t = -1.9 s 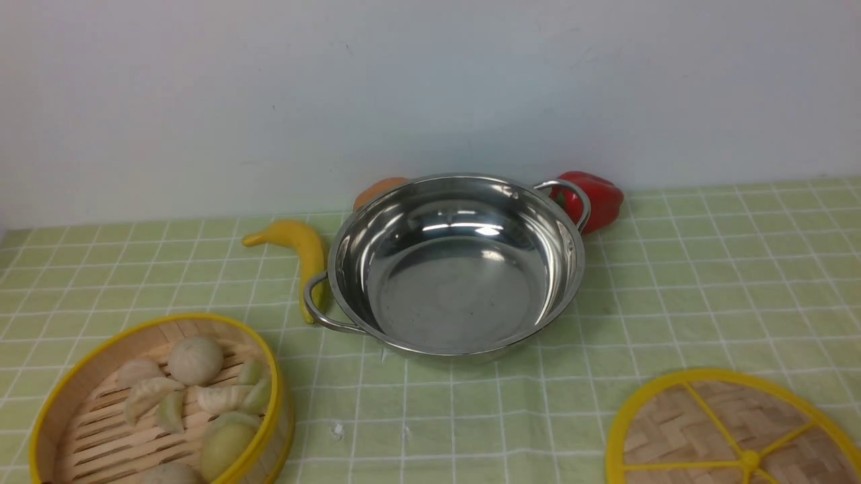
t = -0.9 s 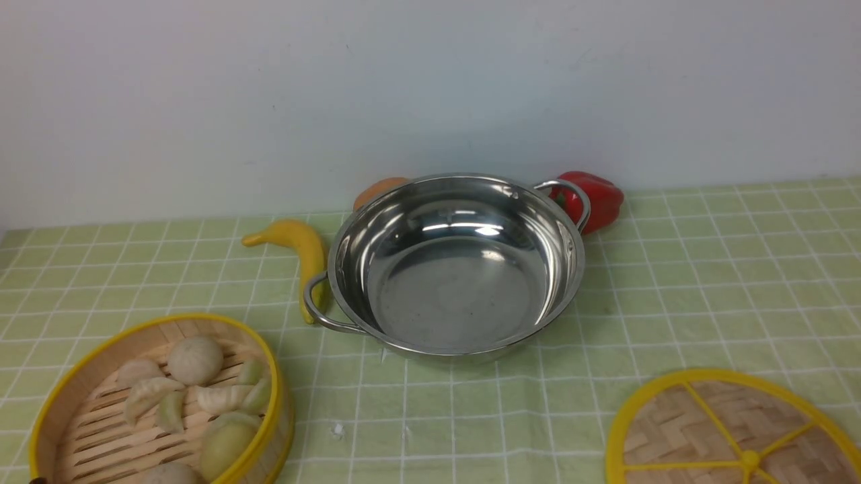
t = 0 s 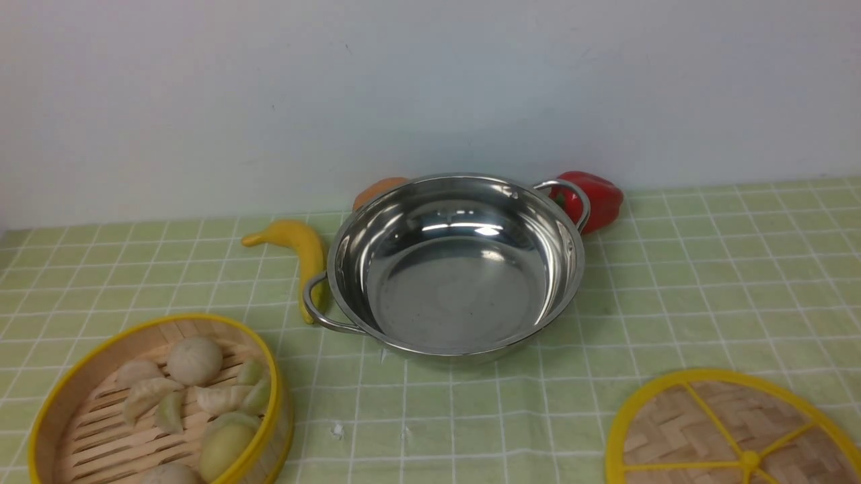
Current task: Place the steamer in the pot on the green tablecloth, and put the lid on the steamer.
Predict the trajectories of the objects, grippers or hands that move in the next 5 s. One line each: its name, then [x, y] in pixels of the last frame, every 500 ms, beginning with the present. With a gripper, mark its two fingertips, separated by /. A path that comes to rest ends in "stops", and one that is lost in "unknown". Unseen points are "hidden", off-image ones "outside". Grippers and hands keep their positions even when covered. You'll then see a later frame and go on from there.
robot's left gripper: outside outside outside outside outside [16, 471]/[29, 481] outside outside [219, 473]/outside [199, 469]/outside [208, 473]/outside

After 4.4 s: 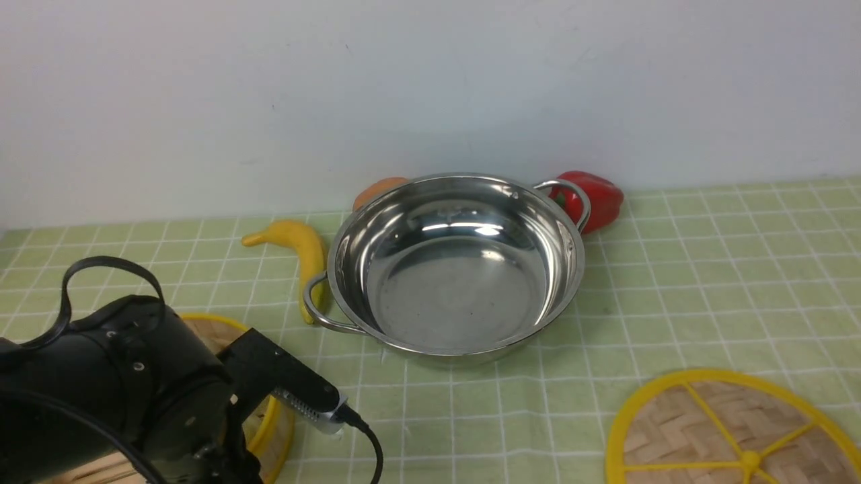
bamboo steamer with dumplings: [161, 414] [161, 414] [161, 414] [161, 414] [161, 414] [161, 414] [161, 414] [158, 419] [156, 397] [192, 306] [281, 189]
robot's left gripper: [199, 469]/outside [207, 471]/outside [203, 478]/outside [207, 483]/outside outside outside outside outside [232, 469]/[237, 474] [249, 353]/[253, 358] [334, 261]/[337, 267]

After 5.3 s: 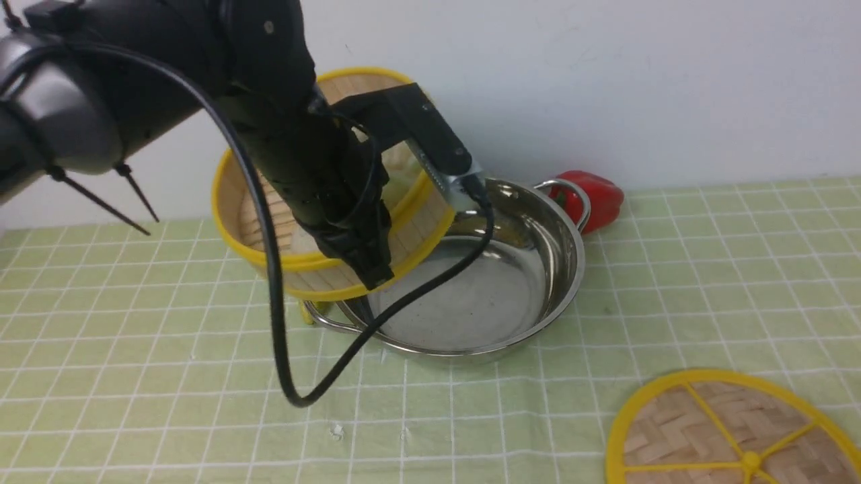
bamboo steamer with dumplings: [335, 184] [433, 198] [452, 236] [453, 256] [456, 266] stops
robot's left gripper: [377, 254]/[379, 259] [468, 282]/[469, 288] [468, 315]/[469, 320] [471, 319]/[474, 329] [459, 271]/[467, 305] [379, 81]/[381, 84] outside [246, 76]/[251, 78] outside/[7, 418] outside outside

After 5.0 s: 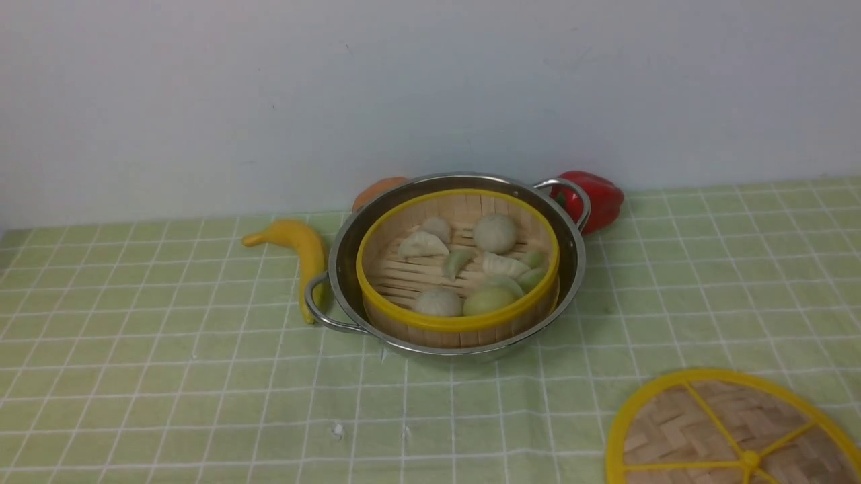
yellow-rimmed woven lid: [743, 454] [743, 454] [743, 454] [743, 454] [743, 454] [743, 454] [743, 454] [743, 436] [744, 403] [586, 249] [463, 223]
robot's right gripper: outside outside outside outside [825, 465]/[852, 453] [746, 440]/[772, 432] [744, 466]/[769, 459] [743, 473]/[766, 467] [758, 410]/[775, 405] [622, 222]/[635, 213] [473, 205]/[482, 193]

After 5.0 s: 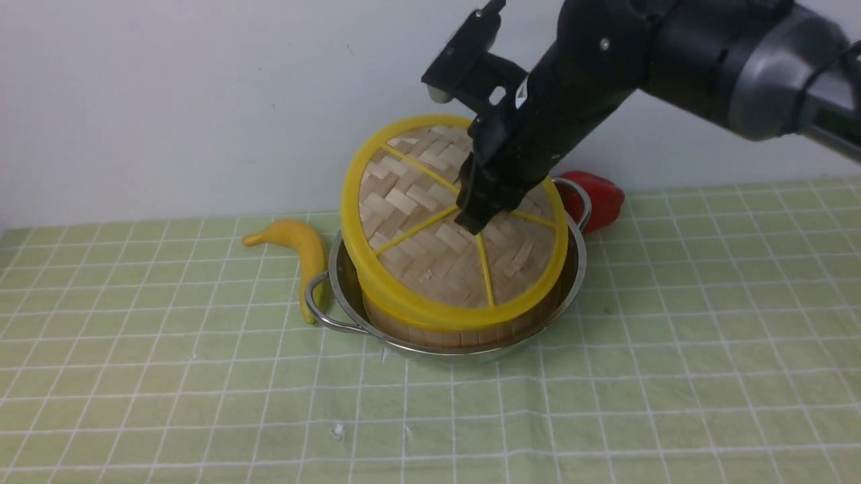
yellow-rimmed woven lid: [455, 222] [459, 227] [457, 222] [450, 221] [455, 225] [457, 228] [452, 217] [452, 221] [458, 240] [451, 231] [447, 210]
robot's right gripper: [471, 205]/[481, 193] [466, 207]/[474, 195] [463, 202]/[471, 190] [457, 198]/[465, 187] [468, 195]/[477, 183] [463, 209]/[472, 197] [453, 192]/[462, 180] [463, 185]/[473, 174] [462, 229]/[471, 218] [454, 208]/[463, 197] [455, 197]/[464, 186]

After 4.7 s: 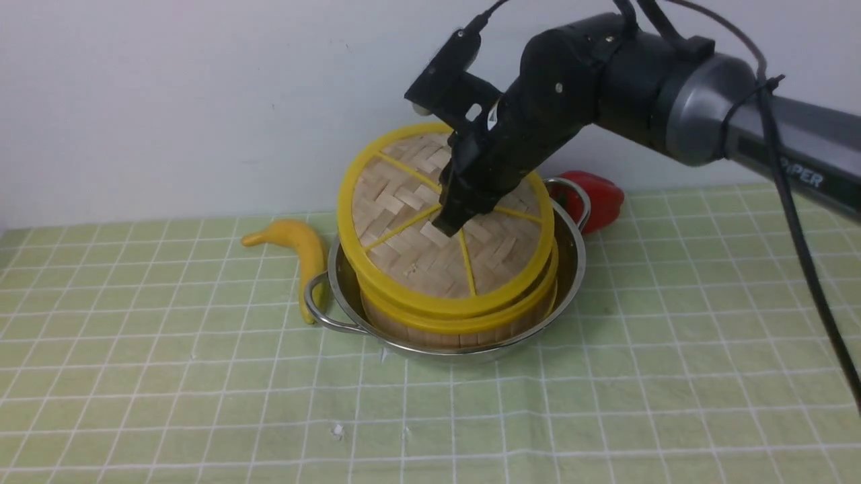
yellow-rimmed woven lid: [445, 221] [448, 204] [451, 227] [452, 233] [454, 234] [456, 237] [458, 243] [459, 250] stops
robot's right gripper: [451, 203]/[461, 191] [456, 175]/[466, 163] [458, 219]/[467, 208] [455, 212]/[464, 201] [454, 223]/[463, 212] [451, 220]/[461, 209] [451, 218]/[460, 207] [458, 226]/[467, 216] [458, 226]/[466, 215] [455, 225]/[463, 214] [451, 221]/[459, 210]

